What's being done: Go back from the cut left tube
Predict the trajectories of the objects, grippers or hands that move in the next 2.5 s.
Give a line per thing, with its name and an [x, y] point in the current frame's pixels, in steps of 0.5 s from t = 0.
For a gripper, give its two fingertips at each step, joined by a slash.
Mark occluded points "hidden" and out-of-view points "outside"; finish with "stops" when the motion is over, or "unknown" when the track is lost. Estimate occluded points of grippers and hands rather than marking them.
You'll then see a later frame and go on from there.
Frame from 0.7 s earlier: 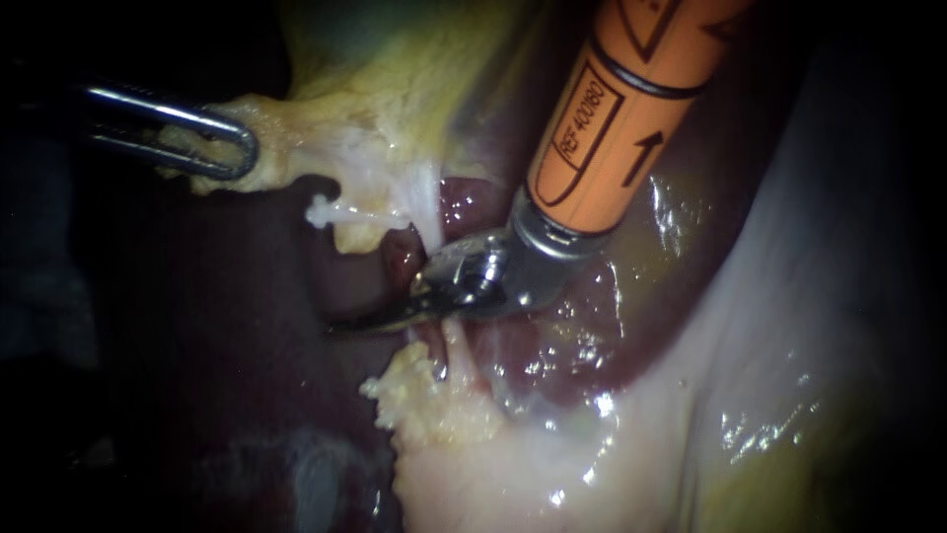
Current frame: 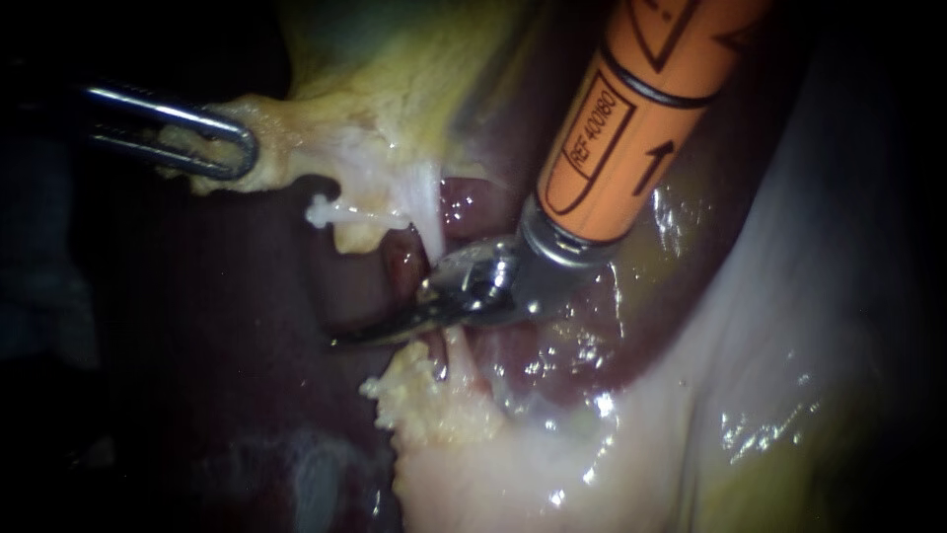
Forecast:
yellow-green gallbladder: [382, 104] [382, 104] [382, 104] [382, 104] [382, 104] [419, 101]
white surgical clip: [355, 215] [355, 215] [355, 215] [355, 215] [355, 215] [408, 228]
left gripper: [254, 150]/[246, 163] [254, 149]/[246, 162] [254, 147]/[245, 161] [253, 147]/[245, 160] [254, 147]/[246, 160] [342, 154]/[331, 167]
right gripper: [329, 342]/[330, 348] [331, 324]/[340, 384] [377, 321]/[394, 390] [472, 294]/[490, 378] [558, 266]/[577, 360] [561, 266]/[580, 355]

